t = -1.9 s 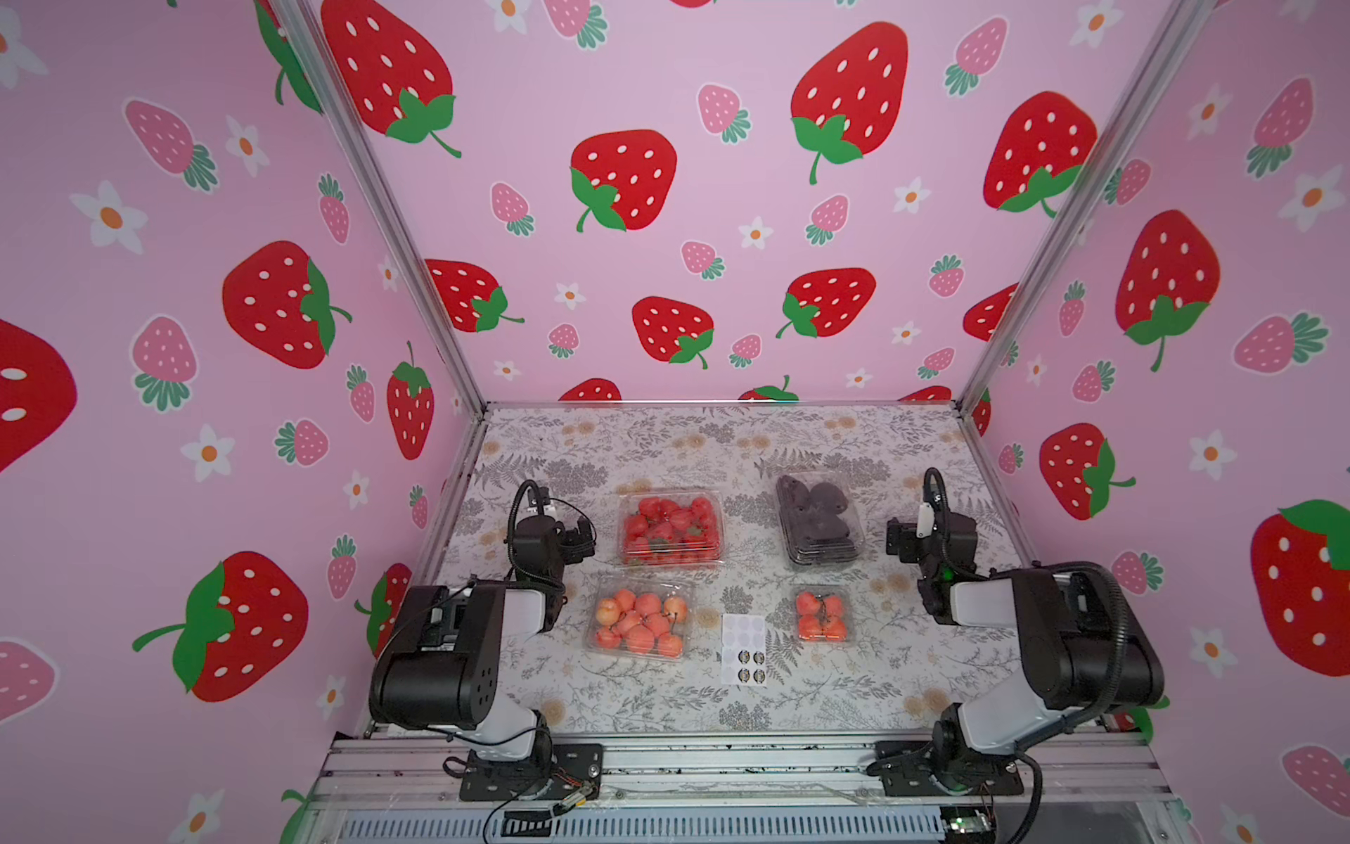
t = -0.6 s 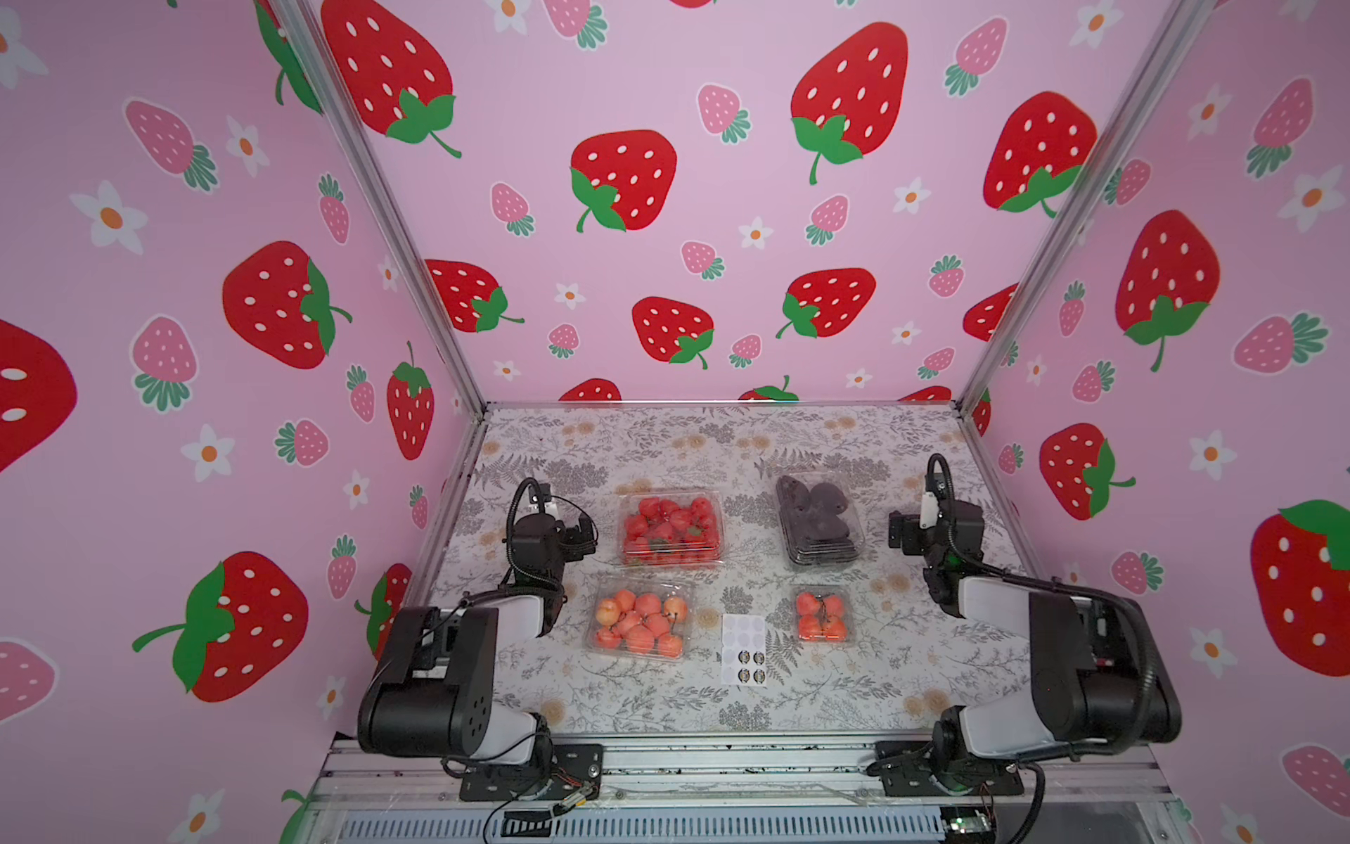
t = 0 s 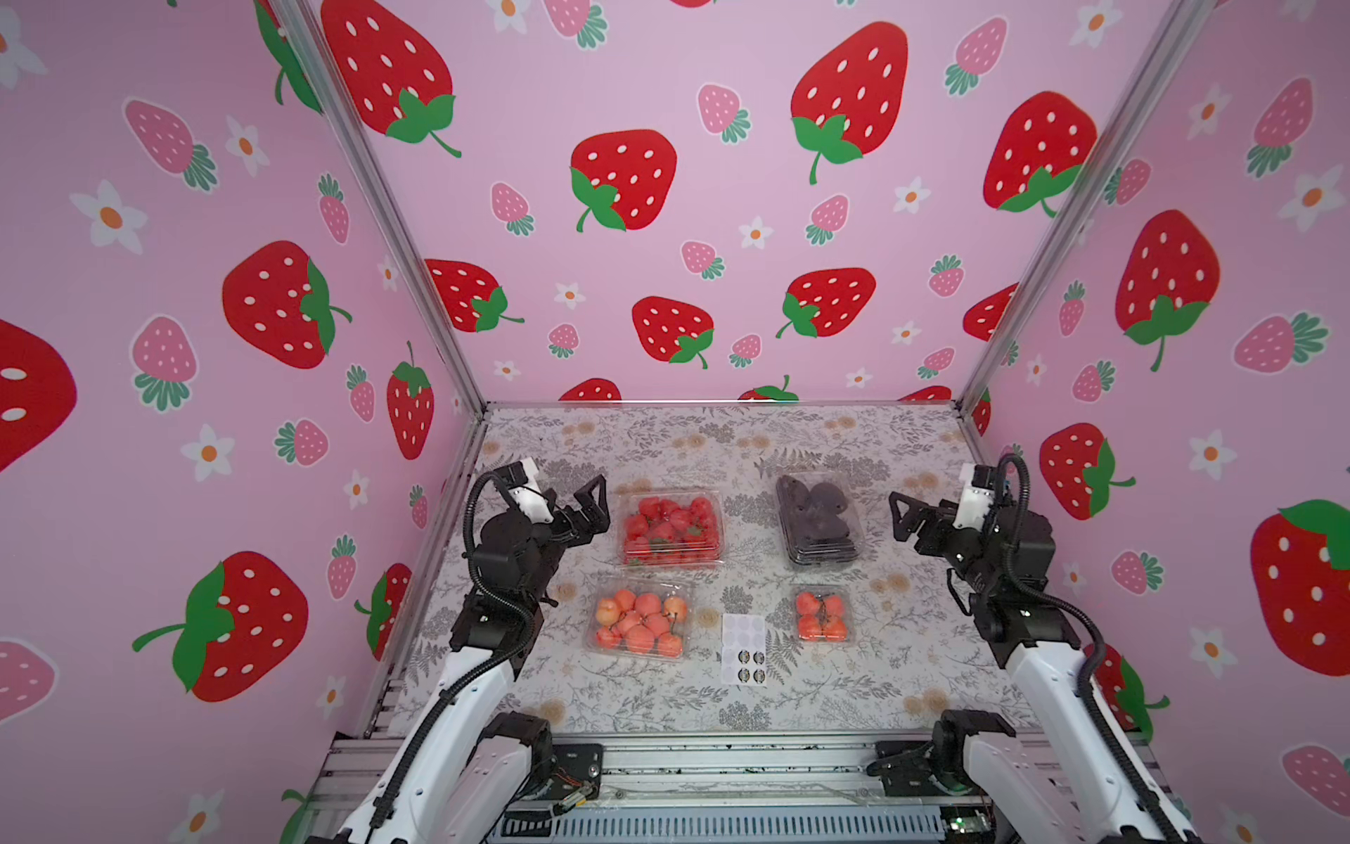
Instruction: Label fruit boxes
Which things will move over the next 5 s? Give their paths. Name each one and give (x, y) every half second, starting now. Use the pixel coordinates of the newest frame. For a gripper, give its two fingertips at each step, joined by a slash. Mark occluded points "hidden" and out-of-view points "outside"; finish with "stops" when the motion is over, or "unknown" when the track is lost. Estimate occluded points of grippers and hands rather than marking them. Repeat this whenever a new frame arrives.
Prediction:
white sticker sheet: (745, 650) (745, 650) (745, 650) hidden hidden hidden hidden hidden hidden (734, 632) (739, 613)
robot's left gripper: (554, 491)/(602, 479) (606, 541)/(642, 534) (674, 598)/(717, 612) (655, 598)/(701, 609) (656, 607)/(701, 617) (661, 611)/(703, 623) (641, 610)/(685, 620) (657, 613)/(699, 624) (661, 608)/(703, 611) (684, 603)/(721, 602) (695, 598)/(732, 593)
robot's right gripper: (893, 494)/(940, 503) (827, 547)/(868, 548) (759, 618)/(806, 593) (727, 637)/(774, 612) (720, 658)/(763, 635) (707, 652)/(748, 628) (710, 663)/(754, 640) (726, 657)/(754, 643) (728, 643)/(745, 633) (721, 618)/(735, 608) (734, 618)/(747, 609)

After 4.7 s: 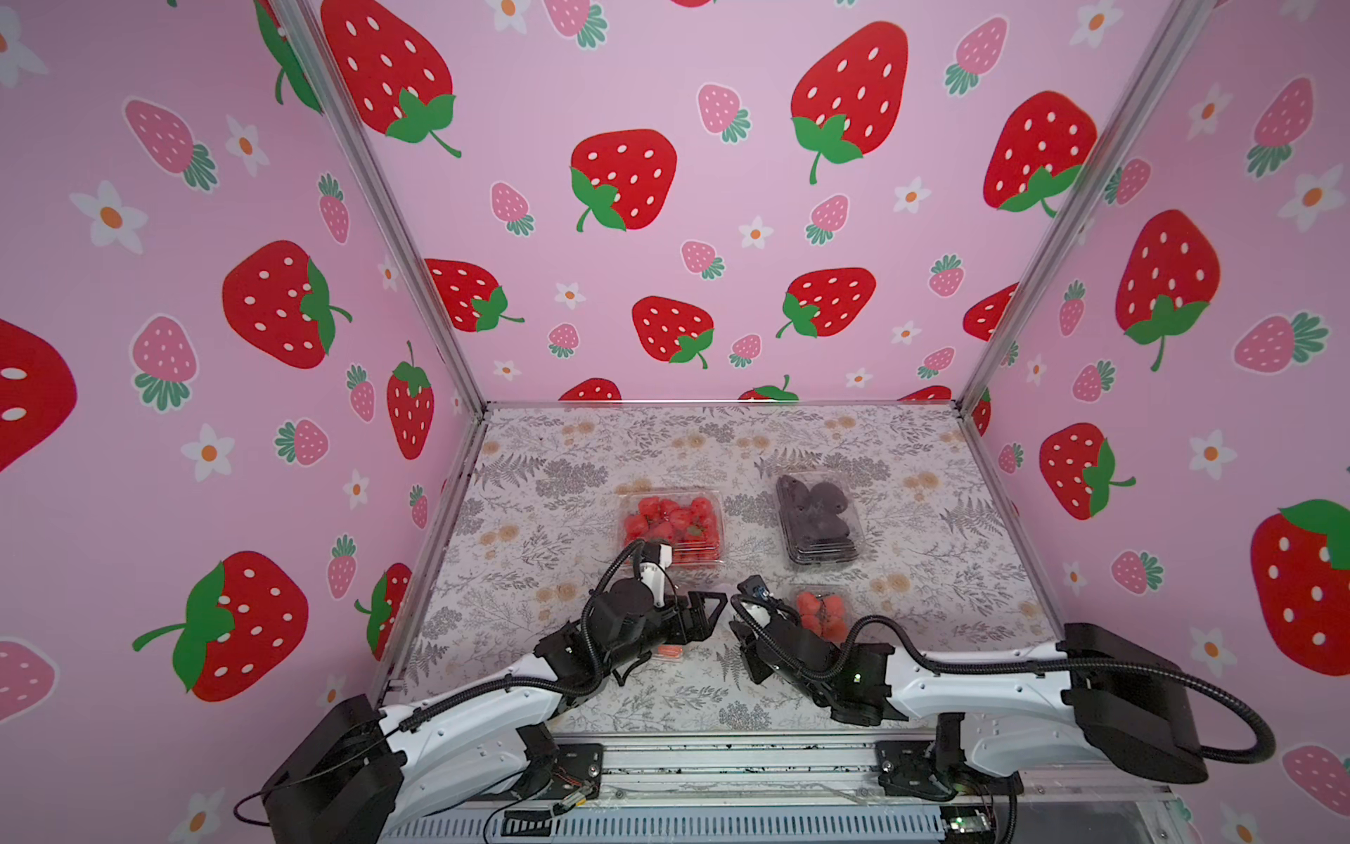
white sticker sheet: (736, 625) (740, 606) (730, 597) (731, 585) (738, 585) (749, 593) (754, 588) (759, 587) stops
round fruit sticker: hidden hidden hidden (734, 591) (739, 596) (750, 606) (753, 603) stops
robot's left gripper: (688, 600)/(725, 599) (700, 592)/(735, 587) (723, 583)/(725, 582) (734, 567)/(735, 567) (750, 565)/(750, 566) (760, 571)/(760, 572) (767, 572)/(767, 573) (768, 574)/(769, 575) (763, 570)/(771, 592) (760, 599)/(761, 604) (756, 608)/(756, 611)
robot's right gripper: (731, 623)/(744, 614) (733, 614)/(746, 604) (724, 613)/(738, 602) (754, 589)/(791, 558) (759, 611)/(771, 578) (763, 610)/(764, 590) (762, 609)/(763, 593) (764, 608)/(763, 596) (767, 602)/(767, 600) stops

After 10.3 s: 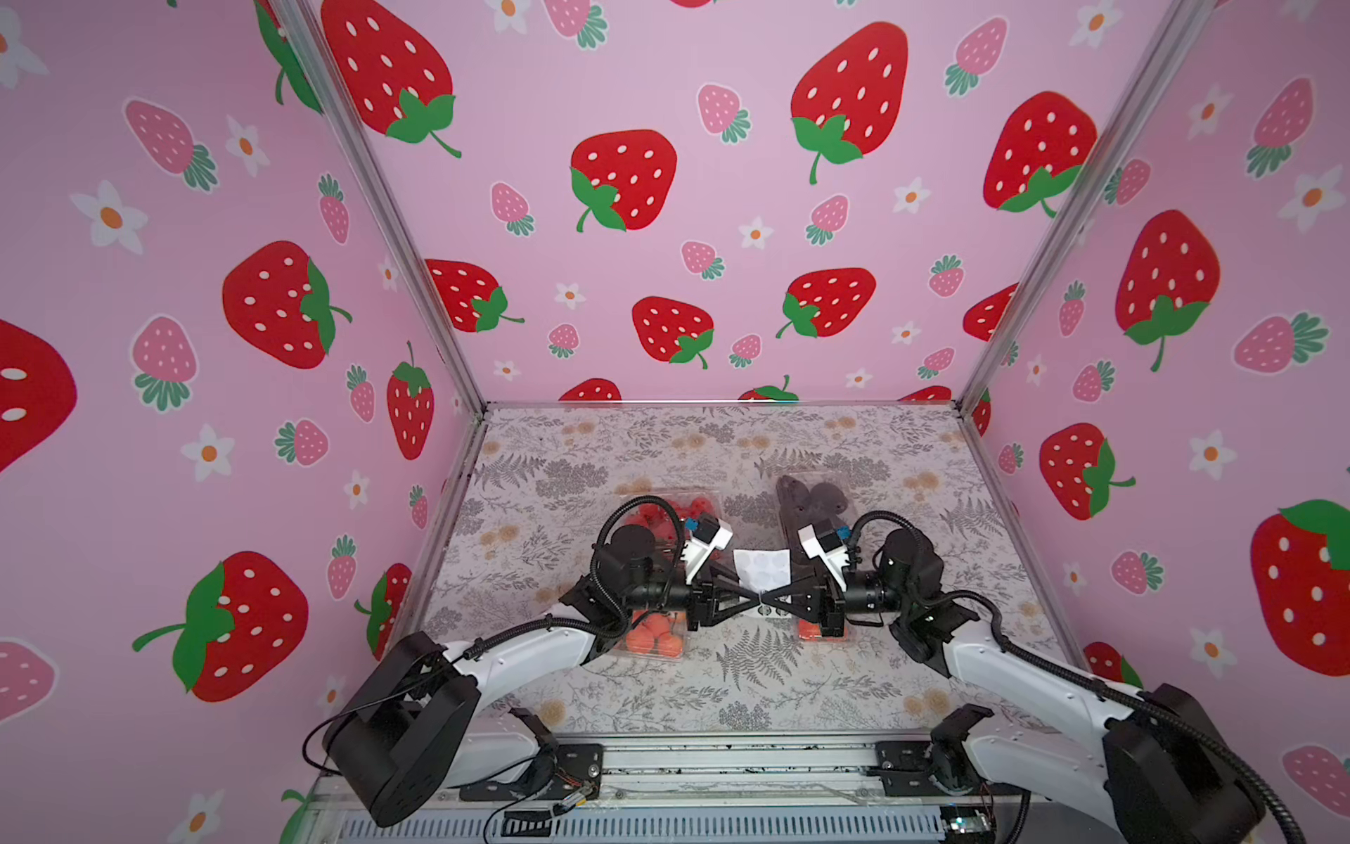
white sticker sheet: (764, 584) (764, 584) (764, 584) (755, 574) (745, 560) (745, 559) (745, 557) (745, 559) (747, 587) (749, 615) (749, 618)
round fruit sticker: (762, 597) (762, 597) (762, 597) (756, 586) (749, 571) (749, 570) (749, 568) (761, 576) hidden hidden hidden
robot's left gripper: (757, 590)/(760, 602) (753, 579)/(761, 599) (753, 578)/(756, 589) (751, 575)/(751, 577) (741, 560)/(742, 561) (741, 559)/(742, 559) (741, 557)/(742, 558) (740, 558)/(741, 559) (746, 569)/(747, 570) (741, 613)/(747, 614) (723, 589)/(755, 598)
robot's right gripper: (762, 599)/(761, 598) (763, 598)/(762, 597) (762, 599)/(762, 598) (762, 596)/(763, 578) (765, 580)/(791, 558) (741, 572)/(758, 559) (744, 567)/(747, 565) (759, 569)/(760, 569) (786, 562)/(787, 561) stops

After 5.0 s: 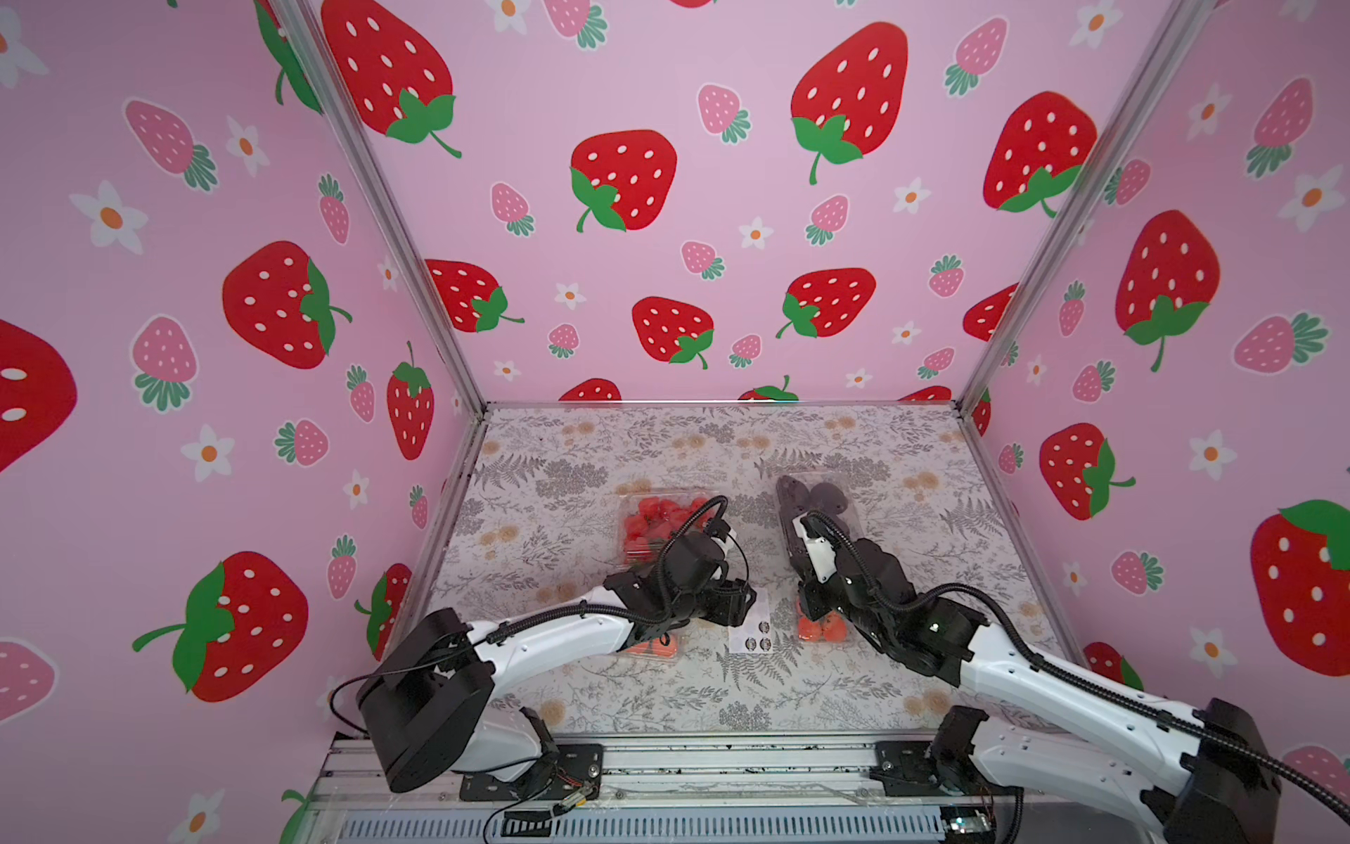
robot's left gripper: (723, 589)/(755, 598) (675, 525)/(693, 526) (620, 539)/(663, 528) (616, 541)/(657, 530) (620, 540)/(660, 530) (646, 527)/(658, 524) (661, 521)/(666, 520) (680, 511)/(682, 510) (679, 516)/(680, 516) (666, 522)/(675, 521) (679, 533)/(725, 542)
robot's right gripper: (793, 559)/(794, 558) (739, 523)/(740, 522) (689, 509)/(690, 508) (677, 516)/(678, 515) (664, 525)/(678, 516) (685, 507)/(686, 506) (675, 520)/(676, 519) (692, 516)/(693, 516) (718, 516)/(719, 515) (726, 534)/(753, 520) (750, 574)/(794, 549)

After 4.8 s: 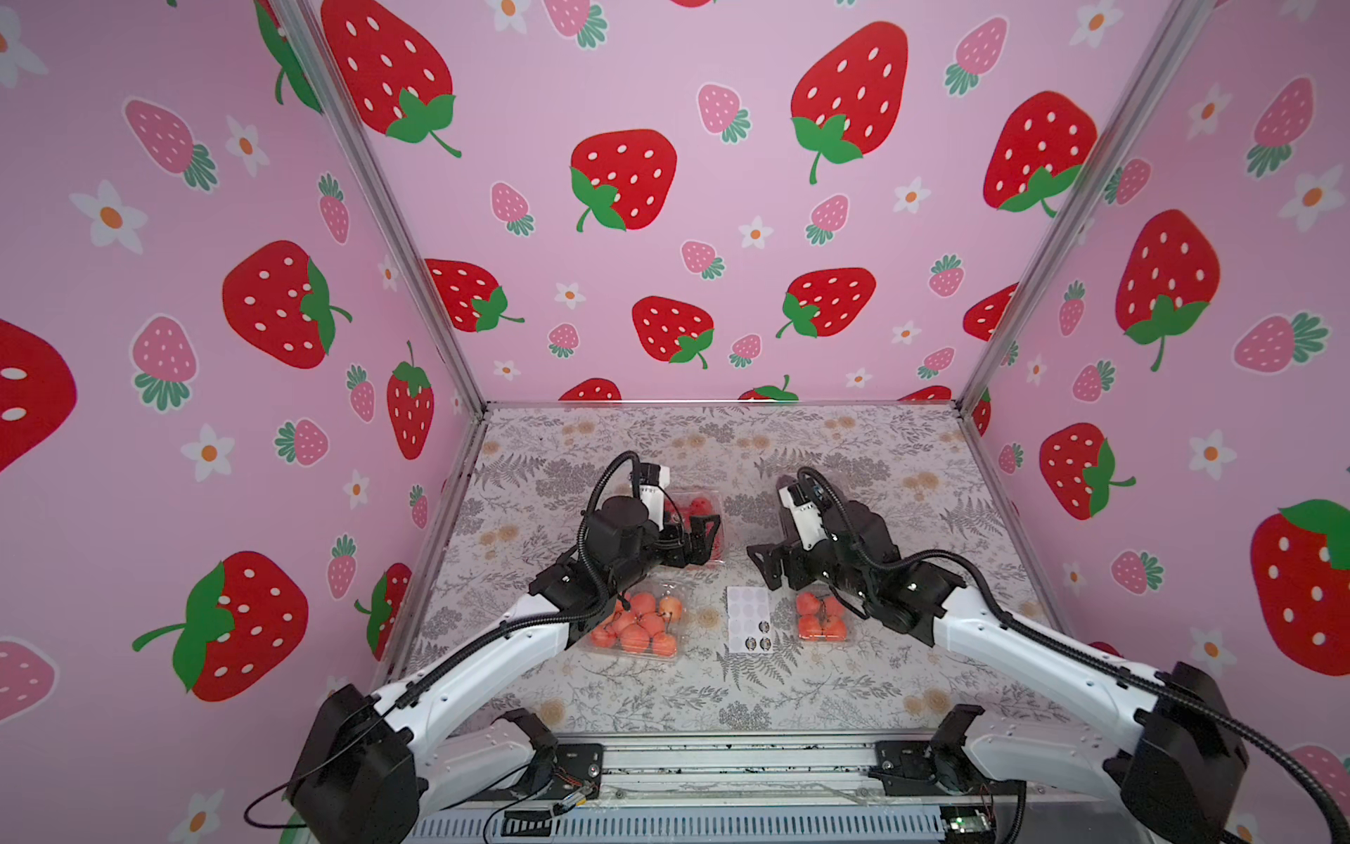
white sticker sheet: (749, 618) (749, 618) (749, 618) (749, 618) hidden (738, 606) (732, 591) (740, 597) (746, 599) (741, 586) (747, 608)
robot's left gripper: (671, 515)/(718, 520) (685, 570)/(732, 583) (662, 588)/(710, 598) (668, 597)/(714, 607) (663, 592)/(708, 602) (660, 598)/(706, 605) (679, 597)/(719, 601) (711, 582)/(740, 585) (745, 579)/(745, 579) (744, 564)/(745, 565) (755, 589)/(755, 590)
robot's right gripper: (748, 548)/(792, 527) (738, 609)/(781, 581) (728, 637)/(771, 612) (716, 630)/(758, 609) (716, 627)/(755, 604) (727, 622)/(747, 610) (731, 606)/(745, 597) (741, 612)/(754, 602) (739, 615)/(756, 600) (766, 589)/(789, 568) (763, 601)/(766, 586)

